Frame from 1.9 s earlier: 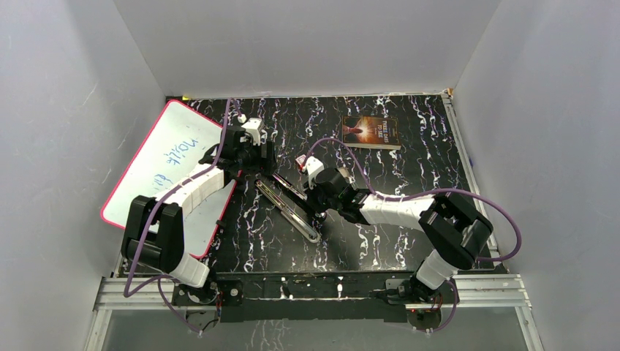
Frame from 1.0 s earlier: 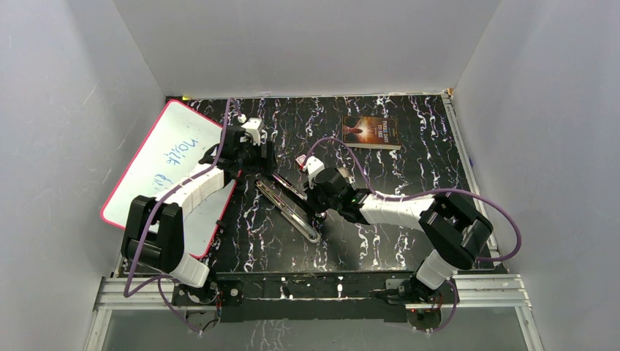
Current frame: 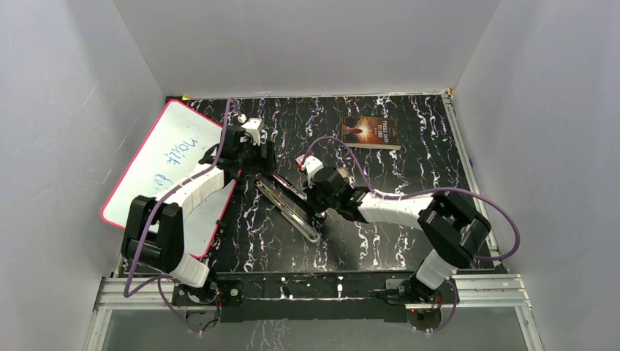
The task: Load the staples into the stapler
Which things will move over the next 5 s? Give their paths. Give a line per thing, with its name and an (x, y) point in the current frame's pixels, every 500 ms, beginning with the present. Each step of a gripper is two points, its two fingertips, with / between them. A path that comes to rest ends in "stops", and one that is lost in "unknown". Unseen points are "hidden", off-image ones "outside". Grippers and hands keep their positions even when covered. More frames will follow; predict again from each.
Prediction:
black stapler: (294, 193) (294, 193) (294, 193) (294, 193) (294, 193) (295, 193) (295, 191) (295, 190) (295, 189) (296, 179) (297, 175)
robot's left gripper: (256, 162)/(277, 166) (256, 163)/(277, 166) (256, 162)/(277, 166) (256, 162)/(277, 166) (256, 162)/(277, 166) (256, 162)/(277, 166) (256, 163)/(277, 166) (256, 163)/(277, 166) (257, 163)/(278, 165) (262, 162)/(283, 158) (272, 165)/(289, 151)

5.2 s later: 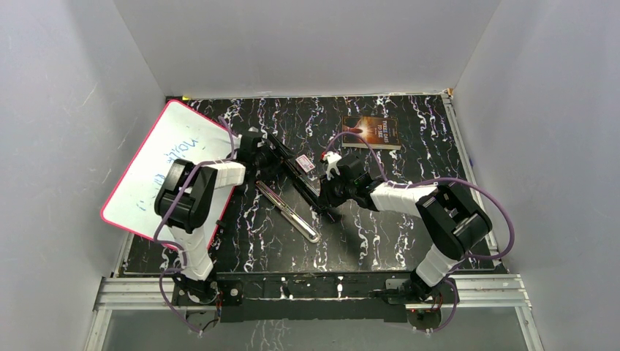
black stapler: (297, 175) (299, 178) (303, 179) (309, 182) stops
robot's left gripper: (284, 168)/(296, 154) (291, 162)/(296, 159) (291, 161)/(300, 161) (283, 169)/(302, 175) (271, 161)/(291, 168) (267, 159)/(286, 162) (255, 166)/(278, 163) (255, 177)/(278, 172) (256, 180)/(278, 174) (255, 188)/(277, 178) (263, 197)/(281, 184)
robot's right gripper: (318, 201)/(320, 200) (318, 201)/(320, 199) (315, 196)/(317, 194) (315, 188)/(318, 186) (313, 192)/(320, 184) (317, 193)/(327, 184) (305, 212)/(315, 200) (301, 230)/(312, 220) (305, 231)/(309, 227) (304, 230)/(307, 227) (308, 227)/(311, 225)

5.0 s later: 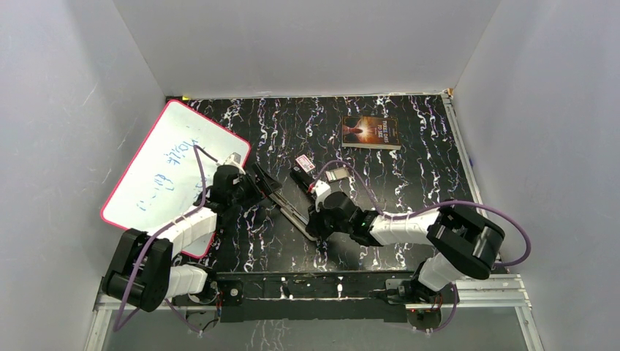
silver stapler: (288, 209) (288, 209) (289, 209) (291, 209) (297, 213) (298, 212) (299, 213) (300, 214) (298, 213) (295, 215) (290, 221)
robot's left gripper: (263, 196)/(281, 184) (268, 201)/(282, 187) (277, 192)/(283, 186) (277, 187)/(283, 186) (273, 193)/(288, 195) (269, 171)/(288, 180) (278, 177)/(288, 199) (292, 189)/(293, 211) (291, 206)/(292, 214) (283, 214)/(287, 219) (283, 222)/(289, 224)
robot's right gripper: (307, 227)/(309, 225) (307, 229)/(309, 227) (306, 227)/(309, 225) (305, 222)/(308, 220) (305, 217)/(307, 215) (306, 217)/(308, 215) (310, 223)/(319, 207) (319, 219)/(330, 205) (324, 212)/(337, 202) (327, 202)/(343, 201) (308, 199)/(322, 206)

